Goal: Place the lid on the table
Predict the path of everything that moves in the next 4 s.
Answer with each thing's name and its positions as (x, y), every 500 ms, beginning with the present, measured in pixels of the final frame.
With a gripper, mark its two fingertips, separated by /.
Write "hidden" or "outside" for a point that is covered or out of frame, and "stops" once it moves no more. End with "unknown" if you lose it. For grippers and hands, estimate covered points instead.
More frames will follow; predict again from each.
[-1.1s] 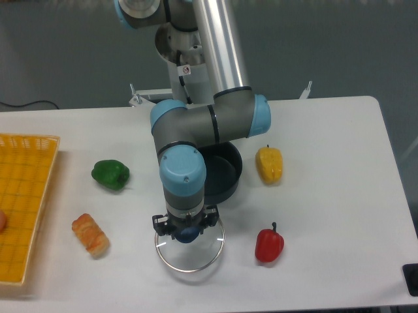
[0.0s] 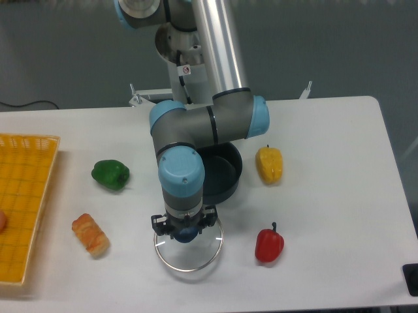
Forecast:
gripper: (194, 232)/(179, 235) (191, 235)/(176, 238) (190, 236)/(174, 239) (188, 236)/(172, 239) (188, 236)/(171, 239) (192, 235)/(170, 239) (203, 231)/(175, 237) (206, 228)/(172, 235) (211, 230)/(175, 236)

